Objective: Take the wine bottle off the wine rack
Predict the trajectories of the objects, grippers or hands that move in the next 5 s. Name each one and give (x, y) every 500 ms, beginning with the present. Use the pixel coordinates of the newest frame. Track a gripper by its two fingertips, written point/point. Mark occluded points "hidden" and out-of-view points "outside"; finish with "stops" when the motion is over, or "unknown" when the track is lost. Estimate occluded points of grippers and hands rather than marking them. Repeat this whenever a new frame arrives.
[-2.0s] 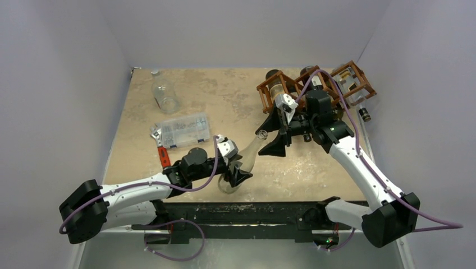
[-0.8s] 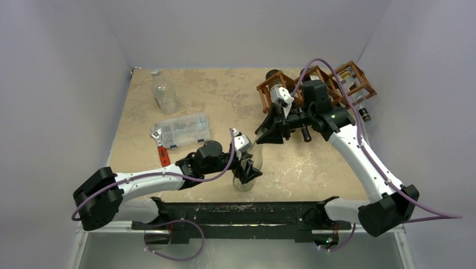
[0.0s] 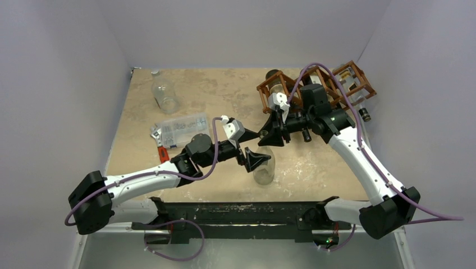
tall clear glass bottle: (264, 163) (260, 163) (260, 165) (250, 164) (228, 147) (224, 118) (218, 100) (208, 86) (197, 78) (191, 85) (190, 88)
robot's left gripper: (260, 135)/(270, 156) (266, 141)/(272, 152) (266, 143)/(270, 150) (254, 144)/(259, 151) (231, 125)/(237, 130) (223, 94)/(230, 98) (217, 74)/(224, 77) (203, 58)/(211, 59) (190, 53)/(198, 54) (183, 61)/(190, 61) (183, 64)/(191, 65)
robot's right gripper: (258, 143)/(257, 135) (258, 143)/(257, 135) (258, 147)/(257, 132) (273, 157)/(270, 129) (278, 167)/(278, 141) (278, 164)/(280, 138) stops

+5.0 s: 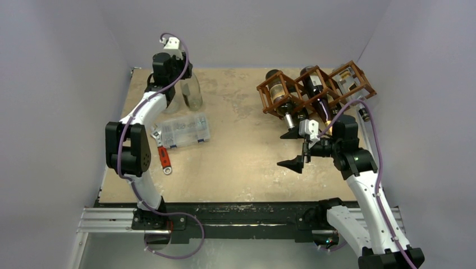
robot's left gripper: (183, 64)/(191, 65) (173, 50)/(192, 51) (164, 55)/(187, 54) (174, 85)/(193, 81) (184, 118)/(200, 118) (187, 121)/(202, 122) (188, 122)/(203, 122) (188, 121)/(203, 123) (186, 126)/(202, 131) (183, 130)/(201, 134) (184, 131)/(201, 135)
robot's right gripper: (277, 163)/(280, 137) (277, 163)/(280, 137) (278, 162)/(281, 137) (278, 161)/(282, 136) (279, 132)/(286, 108) (287, 108)/(300, 90) (289, 97)/(302, 84) (287, 113)/(303, 95) (295, 127)/(314, 110) (307, 123)/(329, 113) (288, 127)/(304, 116)

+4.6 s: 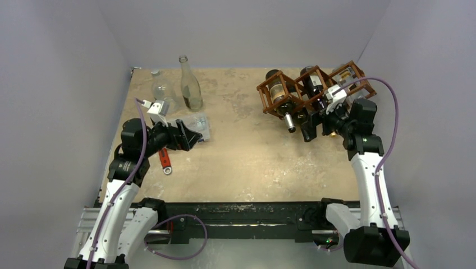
dark wine bottle with tan label: (279, 94) (279, 94) (279, 94) (279, 94) (279, 94) (279, 94) (278, 94) (280, 98) (284, 105) (287, 112) (289, 117)
robot's right gripper: (302, 124)/(322, 114) (284, 126)/(300, 116) (283, 117)/(299, 112) (281, 117)/(296, 115) (278, 117)/(291, 115) (279, 117)/(289, 116) (281, 117)/(287, 116) (283, 121)/(289, 120) (287, 129)/(293, 128) (290, 135)/(296, 135) (292, 140)/(298, 140)

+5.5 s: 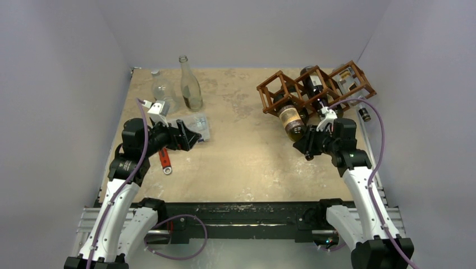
dark wine bottle with tan label: (291, 120) (292, 123) (294, 127) (292, 130) (287, 134) (281, 138) (276, 139) (272, 140) (265, 150) (259, 156) (257, 159)
robot's left gripper: (182, 131)/(200, 135) (182, 131)/(200, 135) (182, 131)/(200, 135) (182, 131)/(200, 135) (182, 131)/(200, 135) (186, 130)/(203, 136) (207, 140)/(218, 159) (234, 149)/(237, 177) (258, 148)/(260, 174) (264, 146)/(268, 171) (264, 147)/(267, 171)
robot's right gripper: (294, 144)/(300, 144) (296, 148)/(302, 148) (297, 152)/(304, 152) (298, 156)/(305, 156) (297, 158)/(303, 158) (293, 160)/(299, 160) (285, 153)/(290, 152) (292, 150)/(296, 144) (290, 162)/(292, 155) (284, 166)/(286, 160) (281, 169)/(283, 163)

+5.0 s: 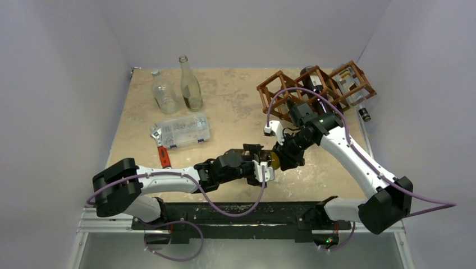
dark wine bottle with tan label: (257, 160) (257, 161) (253, 165) (249, 169) (247, 170) (248, 170) (248, 170) (249, 172) (252, 174) (253, 176) (261, 170)
robot's left gripper: (263, 147)/(267, 171) (261, 151)/(264, 168) (259, 154)/(263, 172) (254, 159)/(259, 177) (249, 160)/(256, 178) (247, 162)/(255, 179) (247, 162)/(255, 180) (249, 161)/(257, 179) (253, 162)/(261, 179) (257, 165)/(264, 182) (257, 157)/(265, 175)
robot's right gripper: (281, 169)/(283, 163) (279, 170)/(281, 164) (278, 171)/(280, 165) (272, 174)/(275, 160) (272, 168)/(271, 146) (275, 174)/(267, 146) (273, 168)/(267, 140) (270, 170)/(265, 145) (268, 166)/(264, 149) (267, 160)/(265, 152) (267, 153)/(266, 146)

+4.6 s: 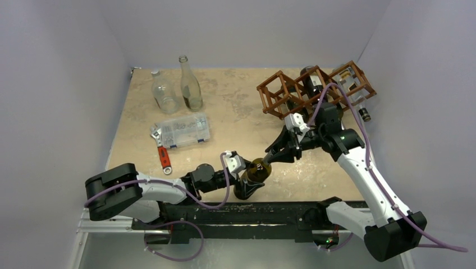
dark wine bottle with tan label: (254, 176) (262, 169) (266, 168) (265, 170) (264, 172) (264, 172) (264, 172) (261, 169) (251, 149) (238, 118) (228, 90)
robot's left gripper: (257, 165)/(264, 182) (257, 156)/(265, 174) (254, 149)/(263, 169) (257, 150)/(268, 171) (258, 151)/(269, 171) (262, 148)/(271, 171) (273, 152)/(277, 167) (274, 153)/(276, 159) (255, 130)/(260, 134) (237, 92)/(243, 94) (224, 68)/(230, 68)
robot's right gripper: (267, 160)/(265, 152) (267, 153)/(267, 145) (268, 151)/(268, 144) (268, 155)/(267, 142) (273, 165)/(269, 138) (280, 161)/(283, 135) (280, 156)/(286, 131) stops

